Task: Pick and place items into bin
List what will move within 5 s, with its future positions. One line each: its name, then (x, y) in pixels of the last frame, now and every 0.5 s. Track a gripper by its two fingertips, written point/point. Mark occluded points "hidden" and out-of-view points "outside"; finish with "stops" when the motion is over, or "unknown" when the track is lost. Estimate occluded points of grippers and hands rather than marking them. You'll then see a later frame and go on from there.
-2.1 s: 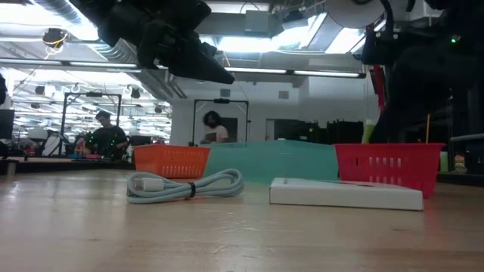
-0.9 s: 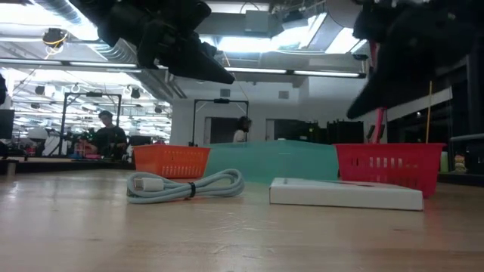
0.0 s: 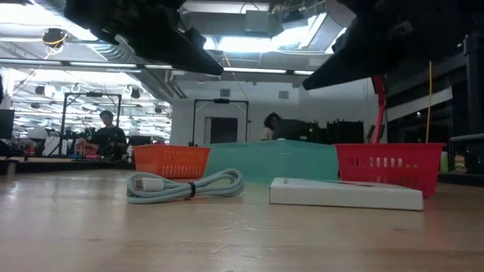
coiled light blue USB cable: (185, 187) (185, 187) (185, 187) (175, 186) (164, 186) (156, 156) (162, 94) (179, 68) (190, 70) (207, 84) (244, 110)
robot's left gripper: (219, 72)/(210, 68) (204, 83)/(194, 74) (199, 117)/(192, 110) (183, 190)/(180, 192) (168, 203)/(161, 208) (153, 165)/(149, 166) (176, 94)/(173, 94) (190, 63)/(188, 62) (206, 69)/(205, 68) (213, 86)/(212, 85) (249, 118)/(249, 118)
robot's right gripper: (305, 87)/(305, 87) (304, 85)/(304, 85) (302, 87)/(302, 87) (303, 88)/(303, 88) (301, 123)/(301, 123) (289, 105)/(289, 105) (288, 103)/(288, 103) (288, 100)/(287, 100) (267, 73)/(267, 73) (260, 85)/(260, 85) (267, 79)/(267, 79)

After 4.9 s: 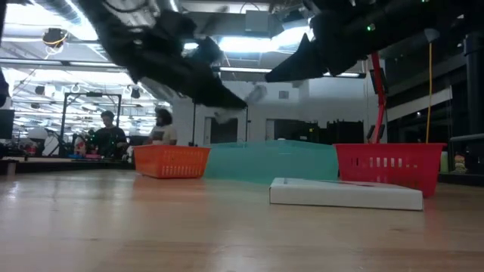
coiled light blue USB cable: (238, 104) (265, 133) hidden hidden hidden hidden hidden hidden hidden hidden hidden
white card reader box: (344, 193) (344, 193) (344, 193) (344, 193) (344, 193) (344, 193) (344, 193) (331, 193) (299, 191) (293, 190) (293, 190)
robot's left gripper: (244, 106)/(244, 106) (266, 134)/(266, 134) (267, 135)/(266, 136) (262, 122)/(261, 122) (227, 89)/(227, 89) (214, 72)/(214, 72) (209, 60)/(209, 60) (200, 50)/(200, 50) (187, 39)/(187, 39) (183, 54)/(183, 54) (169, 56)/(169, 56)
robot's right gripper: (267, 78)/(267, 78) (269, 90)/(269, 90) (270, 92)/(270, 92) (270, 93)/(271, 93) (290, 82)/(290, 82) (310, 104)/(310, 104) (334, 146)/(334, 146) (335, 186)/(335, 186) (304, 179)/(304, 179) (274, 165)/(274, 165) (290, 175)/(290, 175)

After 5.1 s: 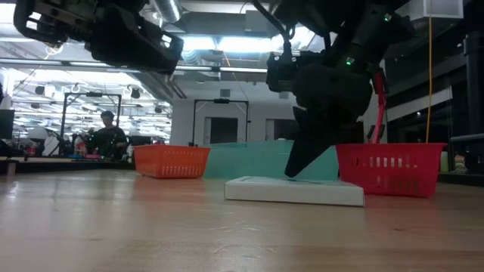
white card reader box: (293, 190) (292, 191) (291, 191) (291, 191) (291, 191) (293, 190) (293, 190) (293, 190) (293, 190) (274, 190) (239, 185)
robot's left gripper: (169, 66)/(169, 66) (174, 82)/(174, 82) (178, 76)/(177, 76) (180, 71)/(170, 69) (183, 74)/(174, 71) (184, 74)/(174, 71) (184, 74)/(174, 71) (188, 76)/(178, 74) (182, 73)/(172, 70) stops
robot's right gripper: (290, 176)/(290, 176) (292, 177)/(292, 177) (286, 154)/(286, 154) (292, 160)/(292, 160) (295, 174)/(295, 174) (296, 179)/(296, 179) (292, 178)/(292, 178) (288, 175)/(288, 175) (273, 158)/(273, 158) (264, 185)/(264, 185) (236, 179)/(236, 179)

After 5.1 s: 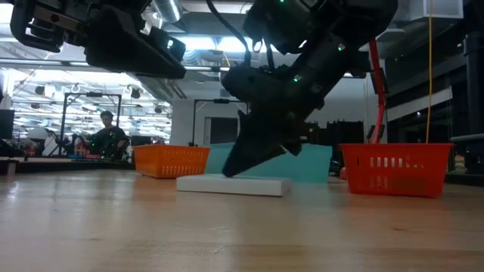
white card reader box: (234, 184) (232, 184) (230, 184) (229, 184) (228, 184) (226, 184) (221, 178) (215, 170) (205, 154) (197, 142) (197, 140)
robot's left gripper: (182, 74)/(172, 71) (181, 91)/(172, 89) (192, 119)/(189, 121) (187, 154)/(187, 154) (185, 175)/(185, 175) (186, 185)/(185, 185) (186, 184)/(186, 185) (186, 185)/(186, 185) (186, 184)/(186, 185) (190, 182)/(190, 183) (192, 180)/(192, 180)
robot's right gripper: (229, 176)/(229, 176) (238, 159)/(238, 159) (273, 160)/(273, 160) (290, 165)/(290, 165) (292, 184)/(292, 184) (282, 182)/(282, 182) (273, 178)/(273, 178) (260, 172)/(260, 172) (226, 134)/(226, 134) (216, 121)/(216, 121) (214, 121)/(214, 121)

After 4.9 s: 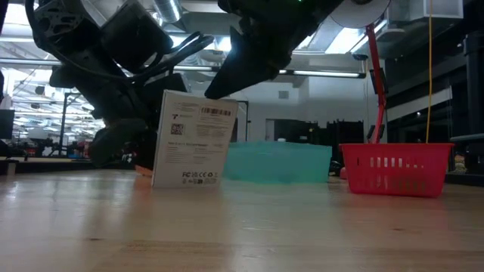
white card reader box: (194, 140) (234, 150) (340, 190) (334, 190) (306, 189) (279, 188) (256, 187) (255, 187) (253, 187) (253, 187) (246, 187)
robot's left gripper: (191, 181)/(191, 182) (202, 166)/(202, 166) (199, 172)/(199, 172) (197, 173)/(197, 173) (195, 173)/(194, 173) (190, 174)/(190, 174) (195, 165)/(194, 165) (189, 174)/(189, 174) (191, 172)/(191, 172) (193, 175)/(192, 175) (192, 188)/(192, 188)
robot's right gripper: (215, 122)/(215, 122) (216, 132)/(216, 132) (213, 127)/(213, 127) (277, 140)/(277, 140) (308, 161)/(308, 161) (265, 182)/(265, 182) (225, 173)/(225, 173) (266, 156)/(266, 156) (291, 176)/(291, 176) (295, 198)/(295, 198) (283, 197)/(283, 197)

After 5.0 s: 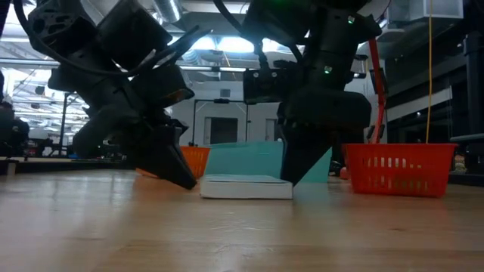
white card reader box: (246, 187) (231, 185) (218, 182) (213, 172) (207, 161) (202, 156) (196, 151) (188, 152) stops
robot's right gripper: (283, 197)/(283, 197) (273, 192)/(273, 192) (265, 179)/(265, 179) (261, 170)/(261, 170) (255, 155)/(255, 155) (239, 130)/(239, 130) (227, 126)/(227, 126) (236, 135)/(236, 135) (228, 153)/(228, 153) (233, 186)/(233, 186) (217, 179)/(217, 179)

